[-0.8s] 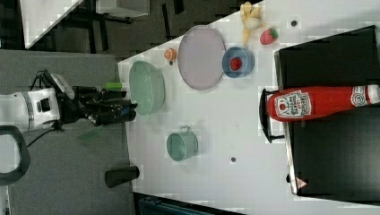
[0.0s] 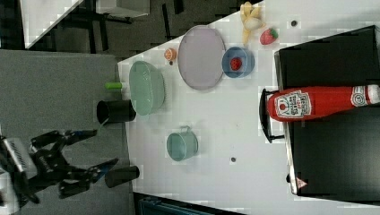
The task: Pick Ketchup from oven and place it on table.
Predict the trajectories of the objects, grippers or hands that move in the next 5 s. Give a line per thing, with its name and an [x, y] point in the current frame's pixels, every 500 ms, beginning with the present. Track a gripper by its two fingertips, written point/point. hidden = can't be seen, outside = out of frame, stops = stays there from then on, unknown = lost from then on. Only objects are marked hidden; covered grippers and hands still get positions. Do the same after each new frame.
red ketchup bottle: [319, 103] [319, 103] [319, 103] [320, 103] [327, 107] [330, 106] [329, 101] [247, 85] [160, 72] [187, 88] [213, 104]
robot gripper: [96, 132]/[118, 160] [160, 116]/[178, 149] [224, 100]/[239, 137] [281, 87]/[293, 127] [288, 92]/[297, 129] [290, 94]/[299, 128] [288, 91]/[300, 125] [216, 84]/[234, 114] [141, 78]/[165, 104] [168, 94]/[189, 117] [195, 109]/[214, 130]

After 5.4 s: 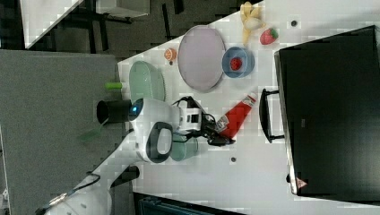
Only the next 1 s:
robot gripper: [219, 123]/[235, 141] [209, 112]/[223, 130] [202, 106]/[216, 123]

